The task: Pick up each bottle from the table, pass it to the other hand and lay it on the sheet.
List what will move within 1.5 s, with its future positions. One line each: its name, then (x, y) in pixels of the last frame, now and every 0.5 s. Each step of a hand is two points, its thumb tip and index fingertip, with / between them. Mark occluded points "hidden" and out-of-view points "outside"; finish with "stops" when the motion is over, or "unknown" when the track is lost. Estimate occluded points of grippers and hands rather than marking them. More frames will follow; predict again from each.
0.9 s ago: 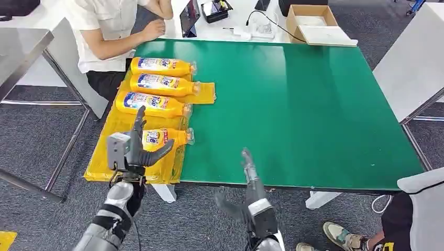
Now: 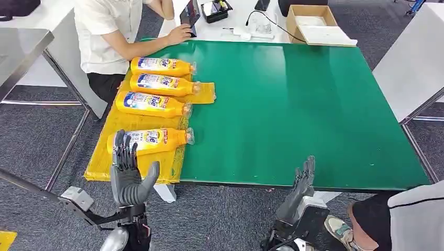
left robot hand: (156, 163)/(121, 132) (163, 172)/(123, 137) (166, 182)/(131, 147) (165, 186)/(127, 152)
right robot hand: (293, 191)/(312, 157) (303, 181)/(323, 154) (282, 177)/(311, 155) (298, 187)/(314, 158)

